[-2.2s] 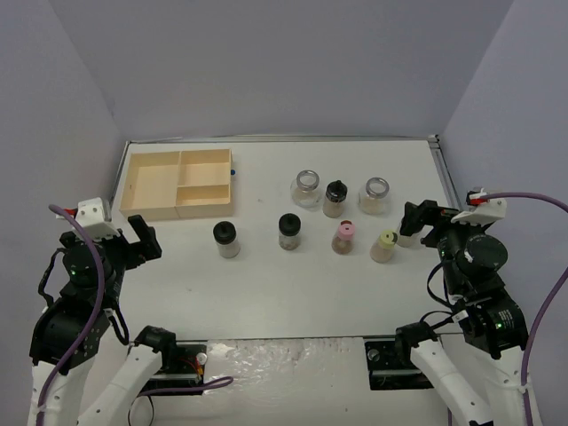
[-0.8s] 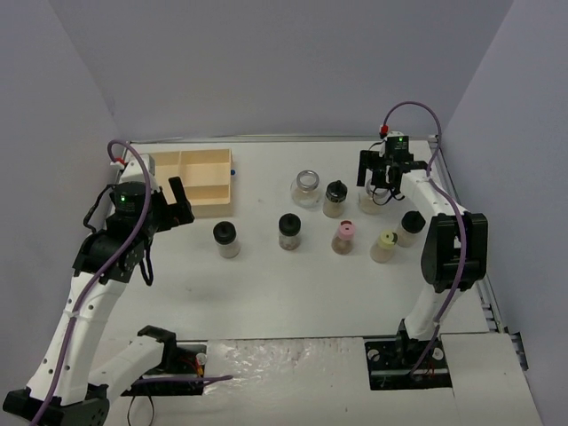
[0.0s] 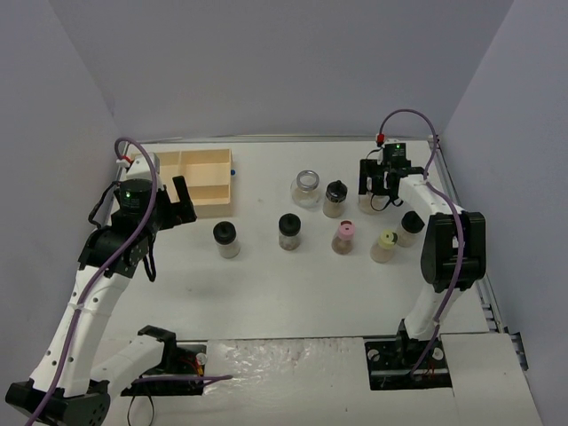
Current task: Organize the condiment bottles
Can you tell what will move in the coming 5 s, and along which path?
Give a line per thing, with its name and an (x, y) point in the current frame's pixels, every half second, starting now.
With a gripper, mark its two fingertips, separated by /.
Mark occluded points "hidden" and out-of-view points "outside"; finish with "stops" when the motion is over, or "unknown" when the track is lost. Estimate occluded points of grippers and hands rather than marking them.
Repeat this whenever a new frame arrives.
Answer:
glass jar with silver lid: (375, 196) (375, 196) (379, 196) (341, 193) (294, 207) (263, 259) (256, 269) stops
robot's left gripper: (157, 211)/(192, 204) (158, 211)/(193, 205) (159, 213)/(194, 207) (159, 208)/(194, 203) (150, 212)/(186, 206) (147, 228)/(184, 223) (172, 243)/(205, 242) (199, 238)/(230, 242) (238, 241)/(268, 252) (243, 251)/(272, 264) (242, 258)/(267, 271)
robot's right gripper: (362, 190)/(387, 190) (366, 188)/(386, 188) (370, 188)/(389, 188) (352, 157)/(374, 152) (265, 223)/(280, 205) (251, 269)/(263, 252) (246, 275)/(261, 251) (277, 227)/(305, 204) (352, 197)/(388, 193) stops

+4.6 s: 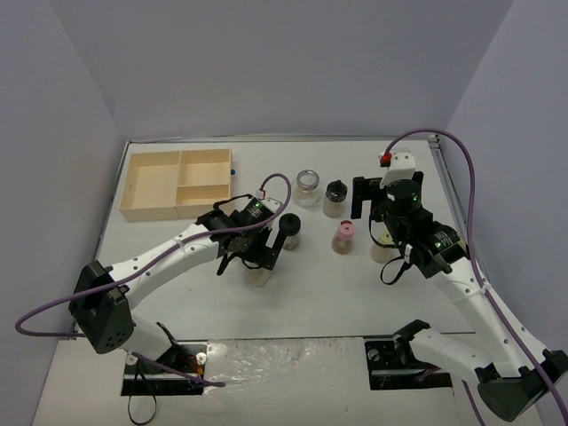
glass jar with silver lid: (257, 267) (255, 267) (255, 264) (254, 213) (188, 171) (163, 165) (156, 175) (158, 171) stops
robot's left gripper: (244, 252)/(272, 265) (243, 259)/(265, 270) (245, 260)/(264, 270) (240, 213)/(263, 221) (175, 167)/(198, 165) (142, 159)/(163, 154) (145, 168)/(164, 167) (149, 167)/(167, 166) (151, 163)/(169, 162) (147, 158)/(174, 157) (231, 140)/(259, 150)
robot's right gripper: (355, 197)/(391, 193) (354, 199)/(390, 196) (354, 200)/(389, 196) (352, 197)/(387, 192) (346, 191)/(381, 185) (339, 194)/(373, 187) (336, 196)/(369, 189) (333, 198)/(366, 191) (332, 198)/(364, 192) (330, 196)/(362, 189) (340, 194)/(373, 188)

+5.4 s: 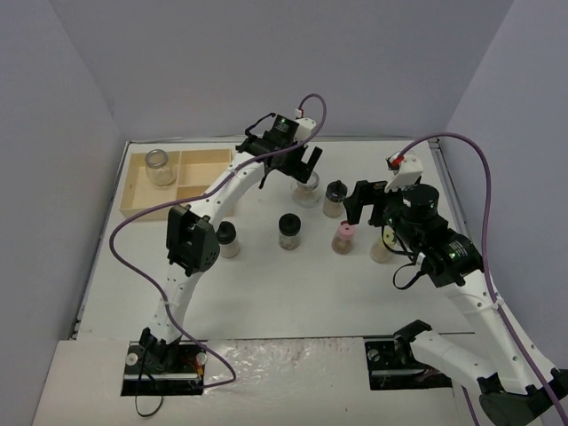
round glass jar with silver lid: (306, 190) (306, 190) (306, 190) (305, 190) (256, 181) (191, 172) (142, 185) (149, 187) (151, 190) stops
robot's left gripper: (286, 164)/(311, 177) (300, 174)/(323, 186) (300, 176)/(321, 188) (303, 177)/(319, 185) (276, 156)/(295, 163) (177, 164)/(198, 163) (127, 177)/(148, 172) (139, 181)/(158, 178) (140, 188)/(165, 184) (167, 179)/(199, 179) (210, 234)/(238, 242)
robot's right gripper: (345, 200)/(378, 195) (346, 203)/(379, 199) (346, 203)/(379, 199) (346, 204)/(379, 200) (344, 204)/(377, 200) (340, 207)/(372, 200) (337, 207)/(369, 199) (335, 207)/(366, 198) (333, 208)/(364, 200) (334, 209)/(365, 200) (333, 215)/(363, 204)

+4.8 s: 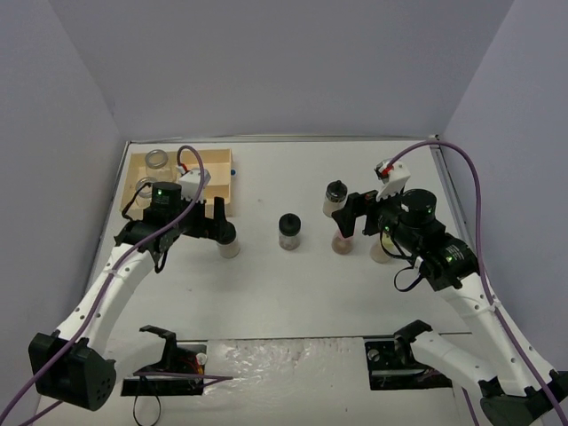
black-capped bottle of white powder: (226, 240) (226, 240) (224, 221) (222, 192) (204, 148) (194, 153) (193, 155) stops
robot's left gripper: (201, 220)/(229, 226) (208, 234)/(236, 240) (213, 235)/(236, 239) (217, 225)/(233, 228) (188, 142)/(206, 141) (190, 158)/(206, 156) (187, 157)/(203, 155) (185, 155)/(200, 152) (183, 155)/(202, 152) (179, 155)/(206, 152) (242, 190)/(267, 200)

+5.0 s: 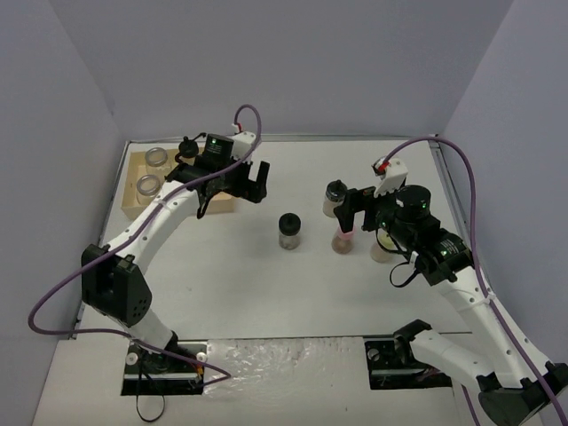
black-capped bottle of dark spice: (289, 232) (289, 232) (289, 232) (290, 232) (281, 206) (233, 161) (218, 153) stops
robot's left gripper: (238, 184)/(265, 193) (274, 217)/(294, 235) (278, 219)/(298, 236) (288, 221)/(300, 231) (275, 194)/(289, 202) (207, 132)/(225, 132) (210, 152)/(226, 151) (213, 152)/(229, 151) (214, 150)/(229, 149) (212, 149)/(232, 148) (207, 154)/(233, 153)

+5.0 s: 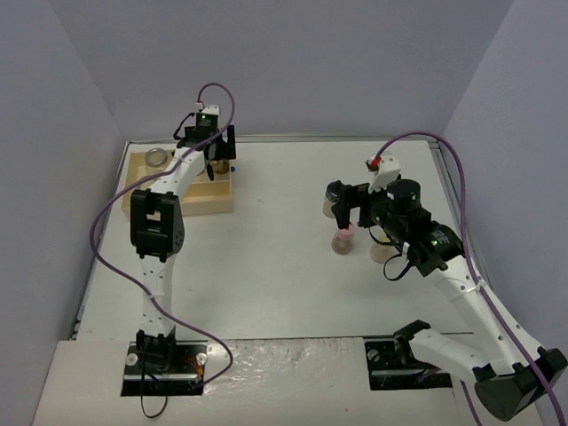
black-capped bottle of tan spice: (335, 199) (335, 199) (335, 199) (335, 199) (334, 199) (326, 197) (290, 193) (245, 179) (200, 166) (195, 166) (194, 171)
robot's left gripper: (207, 154)/(233, 153) (247, 153)/(274, 159) (295, 180)/(318, 193) (325, 190)/(345, 205) (328, 185)/(348, 199) (333, 188)/(345, 196) (276, 169)/(291, 175) (204, 151)/(221, 151) (188, 152)/(204, 150) (188, 158)/(204, 157) (186, 164)/(201, 162)

